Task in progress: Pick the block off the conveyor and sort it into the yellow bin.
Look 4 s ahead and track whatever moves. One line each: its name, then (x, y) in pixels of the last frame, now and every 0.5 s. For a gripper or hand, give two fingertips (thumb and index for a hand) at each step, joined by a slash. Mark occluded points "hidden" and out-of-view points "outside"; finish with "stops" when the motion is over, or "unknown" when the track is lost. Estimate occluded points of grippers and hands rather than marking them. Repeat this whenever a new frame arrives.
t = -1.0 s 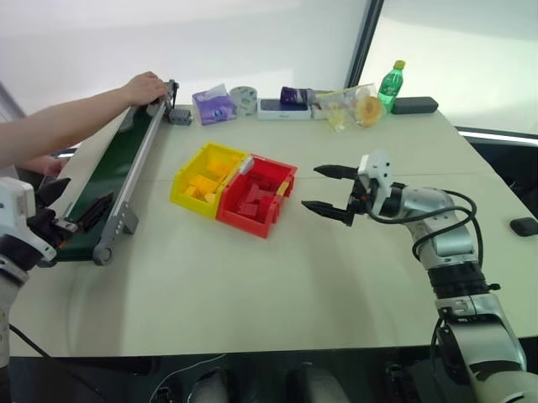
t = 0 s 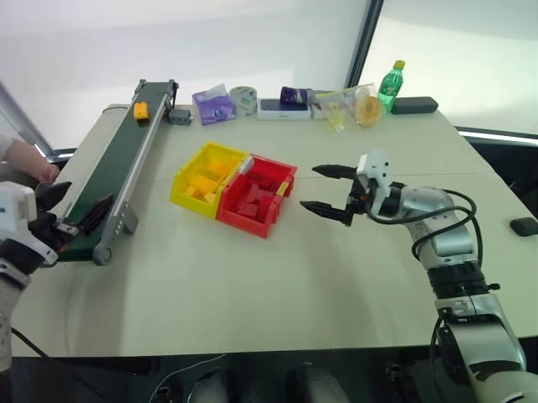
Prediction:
yellow toy block: (141, 111) (135, 123) (128, 138) (119, 154) (108, 173) (99, 193) (90, 208) (158, 157) (212, 164)
left gripper: (71, 182)/(113, 194) (71, 184)/(114, 196) (2, 238)/(71, 214) (21, 234)/(76, 225) (48, 197)/(94, 197) (60, 200)/(101, 197) (76, 206)/(99, 203) (148, 154)/(167, 155) (203, 159)/(219, 160)
hand on the left: (46, 181)/(53, 181) (38, 193)/(45, 191) (11, 200)/(30, 210) (17, 202)/(34, 207) (19, 194)/(36, 201) outside outside (22, 201)/(39, 203) (24, 200)/(41, 202)

